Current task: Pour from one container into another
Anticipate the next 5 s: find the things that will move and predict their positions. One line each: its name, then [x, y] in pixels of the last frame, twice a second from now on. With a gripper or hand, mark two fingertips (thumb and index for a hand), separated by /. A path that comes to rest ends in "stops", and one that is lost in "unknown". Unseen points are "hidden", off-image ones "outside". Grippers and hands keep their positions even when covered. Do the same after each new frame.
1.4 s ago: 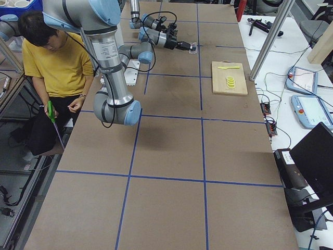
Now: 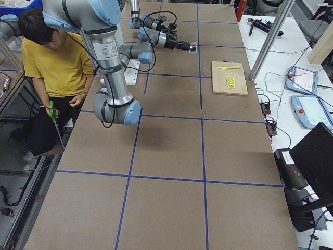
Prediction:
small clear glass cup: [193, 48] [193, 48] [193, 48] [193, 48] [193, 48] [193, 48] [193, 48] [193, 48] [193, 48] [192, 55] [190, 66]
robot's left gripper: [176, 37]/[174, 40] [177, 32]/[174, 37] [178, 26]/[174, 31] [184, 20]/[179, 25] [195, 15]/[188, 21] [204, 4]/[197, 11] outside outside outside outside outside
robot's right gripper: [193, 50]/[195, 50] [193, 50]/[195, 49] [193, 50]/[195, 49] [193, 50]/[195, 49] [193, 50]/[195, 49] [193, 50]/[195, 50] [193, 50]/[195, 50] [193, 51]/[196, 50] [193, 50]/[196, 50] [192, 52]/[195, 52] [190, 67]/[193, 69]

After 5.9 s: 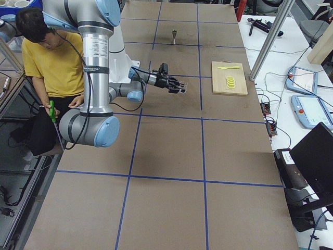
small clear glass cup: [183, 87] [178, 95] [176, 102] [174, 109] [173, 114] [173, 115] stops
robot's right gripper: [184, 87]/[185, 91] [179, 95]/[179, 100] [177, 104]/[177, 109] [176, 110]/[177, 115] [175, 114]/[176, 119] [175, 114]/[175, 120] [174, 113]/[174, 120] [173, 110]/[173, 120] [174, 109]/[174, 119] [176, 102]/[176, 112] [183, 98]/[185, 108]

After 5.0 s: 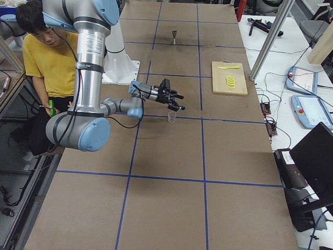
green-handled reacher stick: [55, 126] hidden hidden [56, 126] [55, 126] [55, 126] [55, 126] [55, 126] [56, 126] [59, 125] [62, 124]
hand on the left: [59, 111]/[55, 117] outside outside outside outside outside [53, 107]/[52, 112] [53, 107]/[52, 112] [54, 106]/[52, 112] [57, 106]/[54, 112] [59, 105]/[55, 112]
robot's right gripper: [184, 99]/[185, 109] [193, 113]/[196, 123] [197, 128]/[201, 141] [191, 144]/[196, 160] [176, 156]/[177, 173] [165, 163]/[163, 181] stops

